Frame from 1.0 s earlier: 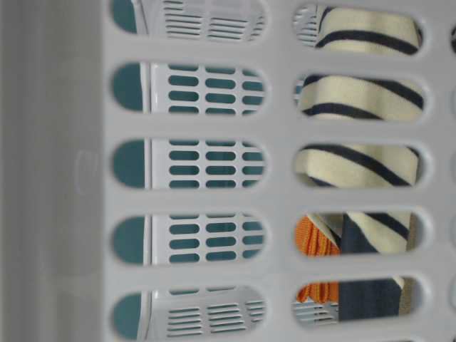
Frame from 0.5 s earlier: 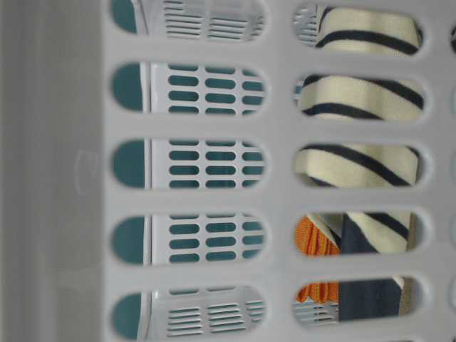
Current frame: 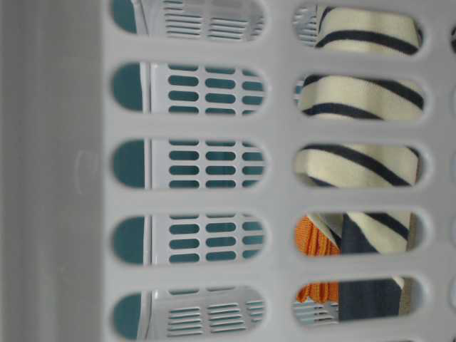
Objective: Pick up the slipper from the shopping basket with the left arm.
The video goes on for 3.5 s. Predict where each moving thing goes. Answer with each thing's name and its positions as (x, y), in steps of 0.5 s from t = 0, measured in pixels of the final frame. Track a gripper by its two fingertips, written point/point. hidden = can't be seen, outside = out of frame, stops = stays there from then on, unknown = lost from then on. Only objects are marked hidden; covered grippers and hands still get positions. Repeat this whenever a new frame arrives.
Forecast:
striped slipper: (362, 164) (362, 164) (319, 159) (276, 154) (232, 150) (190, 166) (147, 183) (113, 196)
left gripper: outside (203, 130)/(191, 110) (209, 137)/(198, 122) (216, 144)/(205, 134) (222, 151)/(212, 145) outside outside outside

